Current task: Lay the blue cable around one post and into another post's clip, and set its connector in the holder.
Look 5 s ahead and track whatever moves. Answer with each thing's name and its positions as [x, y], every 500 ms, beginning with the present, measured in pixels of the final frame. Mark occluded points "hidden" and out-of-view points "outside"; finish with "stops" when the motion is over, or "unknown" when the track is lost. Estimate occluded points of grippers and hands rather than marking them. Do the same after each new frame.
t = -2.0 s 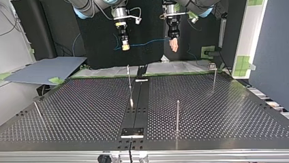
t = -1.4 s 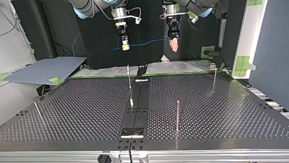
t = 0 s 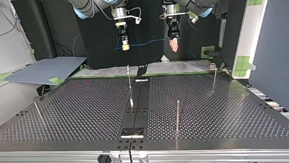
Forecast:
robot's left gripper: [174, 44] [174, 44] [174, 44] [174, 44] [174, 44] [174, 44] [174, 44] [174, 44] [174, 43] [175, 36] [176, 35]
robot's right gripper: [126, 47] [126, 47] [126, 47] [126, 47] [126, 47] [126, 47] [126, 47] [126, 47] [126, 47] [127, 38] [127, 37]

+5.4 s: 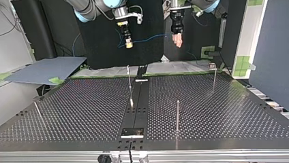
blue cable: [154, 37] [153, 49] [152, 61] [153, 70] [155, 79] [158, 89] [162, 99] [162, 105] [161, 106] [159, 106] [157, 108]
robot's left gripper: [177, 39] [180, 48] [183, 60] [194, 70] [203, 84] [212, 99] [220, 112] [207, 118] [201, 124] [200, 121] [191, 111]
robot's right gripper: [129, 44] [125, 55] [118, 68] [109, 78] [109, 85] [114, 91] [113, 103] [116, 110] [114, 116] [114, 111] [110, 104]

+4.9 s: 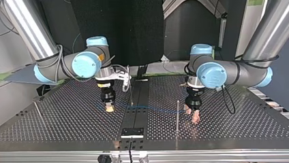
blue cable: [158, 107] [152, 108] [149, 106] [147, 98] [147, 92] [146, 87] [145, 85] [144, 82] [143, 81] [143, 80] [144, 78]
robot's left gripper: [192, 112] [189, 108] [188, 107] [186, 106] [189, 107] [186, 107] stops
robot's right gripper: [111, 105] [100, 102] [95, 96] [101, 81] [104, 67] [102, 53] [102, 41] [102, 43] [100, 40] [98, 38] [100, 35]

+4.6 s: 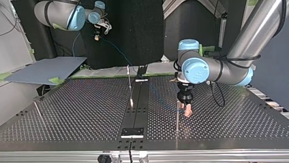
robot's left gripper: [184, 106] [184, 106] [185, 106] [185, 106] [184, 105] [184, 105] [185, 105] [185, 104] [189, 100] [195, 92] [198, 99]
robot's right gripper: [98, 37] [100, 35] [102, 40] [100, 41] [97, 44] [96, 55] [94, 60] [90, 67] stops

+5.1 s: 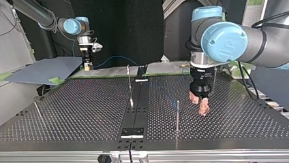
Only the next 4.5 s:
robot's left gripper: [199, 101] [200, 98] [191, 90] [194, 85] [194, 85] [194, 85] [194, 85] [189, 81] [173, 69] [162, 57]

